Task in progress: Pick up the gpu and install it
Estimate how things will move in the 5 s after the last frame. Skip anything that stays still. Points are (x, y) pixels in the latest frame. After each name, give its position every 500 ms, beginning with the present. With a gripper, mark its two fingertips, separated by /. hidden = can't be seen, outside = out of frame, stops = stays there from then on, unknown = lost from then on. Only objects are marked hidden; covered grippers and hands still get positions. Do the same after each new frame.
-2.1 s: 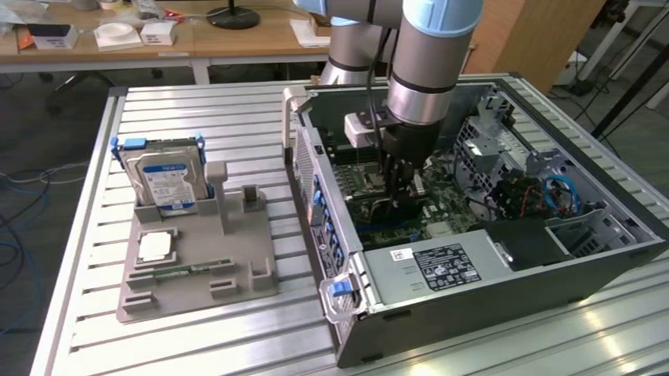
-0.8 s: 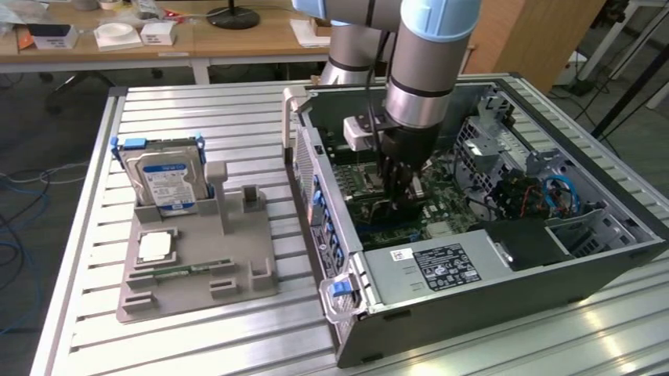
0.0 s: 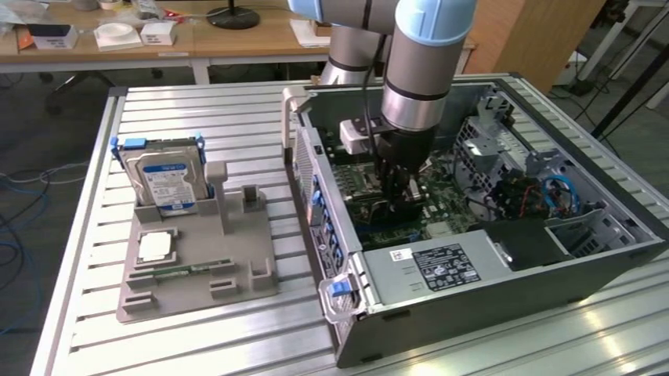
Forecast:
gripper: (385, 210)/(388, 218) (383, 210)/(387, 218) (382, 210)/(386, 218) (382, 210)/(386, 218) (380, 205)/(388, 221) (383, 196)/(392, 213) (385, 197)/(391, 209) (387, 201)/(389, 205) stops

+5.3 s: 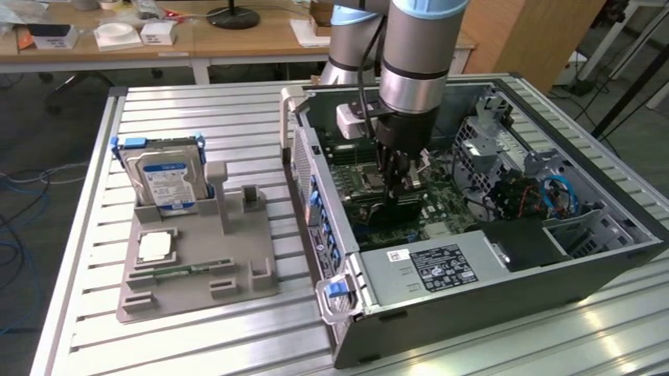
gripper: (388, 205)/(388, 205) (387, 203)/(388, 203) (382, 202)/(382, 202) (372, 202)/(372, 202) (361, 201)/(361, 201) (352, 199)/(353, 199) (343, 197)/(343, 197) (335, 198)/(335, 198) (336, 198)/(336, 198) (341, 190)/(341, 191) (340, 190)/(340, 191)

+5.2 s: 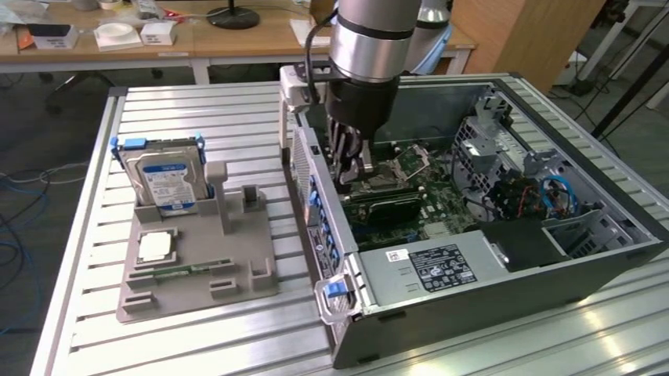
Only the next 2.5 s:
gripper: (340, 192)/(340, 192) (338, 194)/(338, 194) (337, 197)/(337, 197) (337, 201)/(337, 201) (346, 198)/(346, 199) (357, 195)/(357, 196)

